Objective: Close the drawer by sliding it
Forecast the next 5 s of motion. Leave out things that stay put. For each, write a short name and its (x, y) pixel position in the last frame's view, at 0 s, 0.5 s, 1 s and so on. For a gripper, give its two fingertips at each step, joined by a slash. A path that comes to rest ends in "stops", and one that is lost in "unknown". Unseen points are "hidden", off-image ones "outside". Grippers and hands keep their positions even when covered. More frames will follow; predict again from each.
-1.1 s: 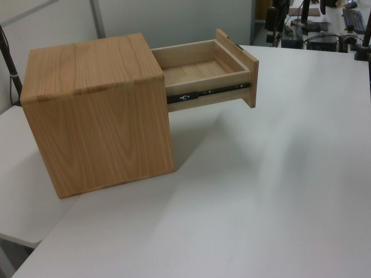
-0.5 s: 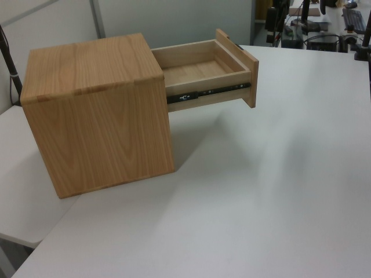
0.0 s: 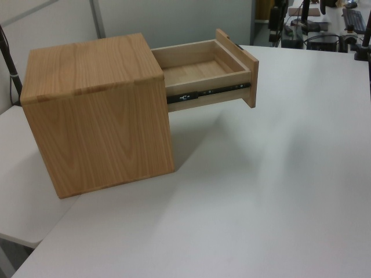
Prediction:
wooden drawer with black handle: (203, 74) (203, 74) (203, 74) (202, 74) (191, 76) (171, 79) (147, 83) (130, 86) (118, 88) stops
gripper: (279, 31)/(272, 41) (276, 35)/(280, 46) (267, 55)/(269, 60) (251, 67)/(251, 67) (240, 71)/(240, 71) (218, 69)/(218, 69) (193, 75)/(193, 76) (178, 75)/(178, 75) (165, 73)/(165, 73) (166, 70)/(166, 70) (213, 50)/(213, 50)

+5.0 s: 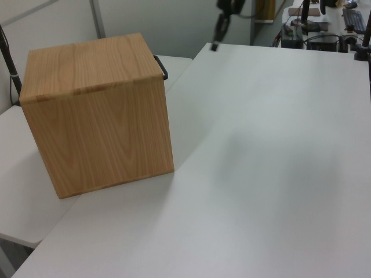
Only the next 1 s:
gripper: (215, 50)/(215, 50) (274, 32)/(274, 32) (282, 45)/(282, 45)

